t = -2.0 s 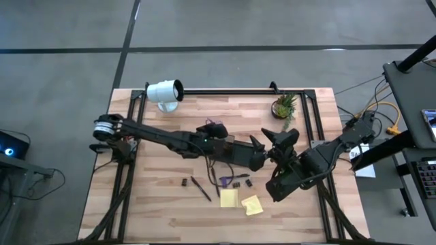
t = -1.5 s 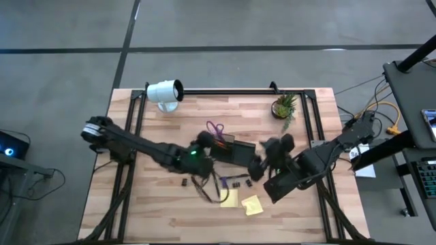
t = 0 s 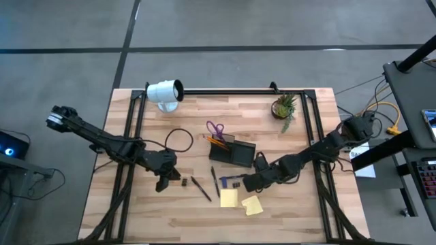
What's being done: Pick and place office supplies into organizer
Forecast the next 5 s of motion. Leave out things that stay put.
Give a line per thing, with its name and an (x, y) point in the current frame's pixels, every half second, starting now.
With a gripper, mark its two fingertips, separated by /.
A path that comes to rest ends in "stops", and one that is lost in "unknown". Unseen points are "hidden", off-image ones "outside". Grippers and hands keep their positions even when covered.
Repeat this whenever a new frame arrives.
robot's right gripper: (249, 182)/(255, 180) (250, 178)/(250, 178) (228, 160)/(228, 160) (220, 150)/(220, 150) (224, 151)/(225, 150) (226, 181)/(230, 177) (237, 188)/(238, 181) (238, 180)/(238, 174) (238, 179)/(236, 173) stops

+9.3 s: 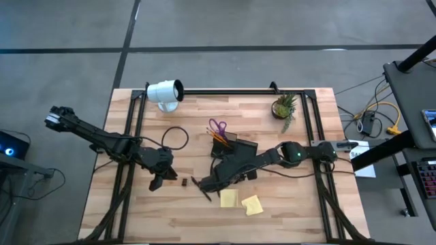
robot's left gripper: (177, 177)/(177, 179) (176, 176)/(176, 178) (172, 173)/(172, 175) (169, 170)/(168, 172) (170, 170)/(169, 172) (169, 174)/(168, 176) (176, 181)/(175, 184) (174, 188)/(173, 190) (185, 183)/(181, 190) (189, 178)/(187, 185) (190, 180)/(187, 187)
robot's right gripper: (238, 174)/(239, 174) (233, 175)/(233, 175) (224, 150)/(224, 150) (228, 148)/(228, 148) (228, 150)/(228, 150) (210, 162)/(215, 157) (211, 200)/(217, 194) (204, 216)/(210, 213) (211, 228)/(217, 224) (216, 225)/(222, 221) (217, 222)/(224, 218)

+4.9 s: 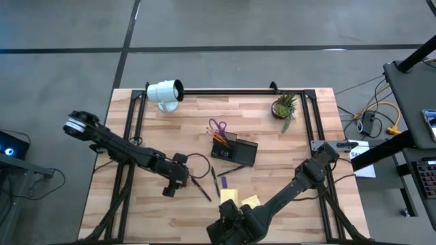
robot's left gripper: (189, 179)/(187, 187) (189, 181)/(188, 185) (188, 182)/(188, 184) (199, 172)/(198, 174) (218, 152)/(217, 155) (229, 150)/(228, 153) (226, 148)/(225, 153) (213, 157)/(211, 163) (184, 172)/(183, 177) (178, 176)/(177, 180) (178, 176)/(177, 180)
robot's right gripper: (217, 222)/(224, 218) (217, 222)/(224, 218) (218, 222)/(224, 218) (221, 219)/(228, 216) (241, 233)/(248, 230) (242, 233)/(248, 230) (243, 231)/(249, 229) (239, 219)/(244, 214) (231, 191)/(232, 184) (225, 173)/(223, 167) (228, 174)/(226, 168)

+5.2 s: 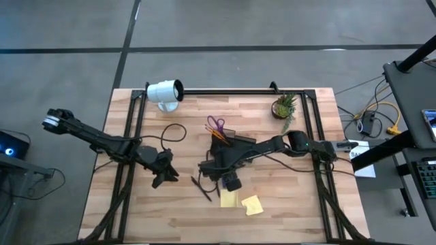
black pen: (230, 169) (230, 169) (230, 169) hidden hidden (214, 173) (231, 181) (245, 191) (252, 201) (257, 212) (233, 211)
robot's left gripper: (179, 177)/(178, 180) (179, 177)/(178, 180) (180, 177)/(179, 180) (179, 176)/(178, 180) (179, 176)/(178, 180) (179, 176)/(178, 180) (178, 177)/(177, 180) (177, 177)/(176, 180) (169, 176)/(170, 179) (166, 175)/(166, 179) (165, 175)/(166, 179)
robot's right gripper: (229, 175)/(227, 169) (229, 174)/(228, 171) (228, 172)/(228, 171) (230, 167)/(230, 166) (227, 149)/(227, 149) (214, 165)/(214, 165) (229, 171)/(230, 170) (240, 197)/(240, 196) (252, 201)/(253, 200) (259, 219)/(259, 218) (242, 217)/(243, 216)

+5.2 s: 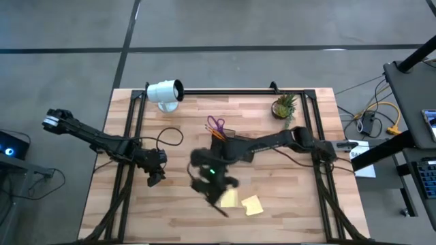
black pen: (216, 208) (177, 189) (161, 161) (169, 124) (198, 113) (218, 111) (229, 114) (231, 121) (233, 127) (232, 132) (232, 133)
robot's right gripper: (212, 207)/(213, 206) (171, 184)/(172, 184) (158, 154)/(158, 154) (159, 110)/(160, 108) (195, 115)/(196, 113) (217, 111)/(216, 110) (223, 118)/(223, 117) (233, 127)/(232, 126) (235, 131)/(234, 130) (233, 133)/(230, 130) (230, 139)/(228, 136)

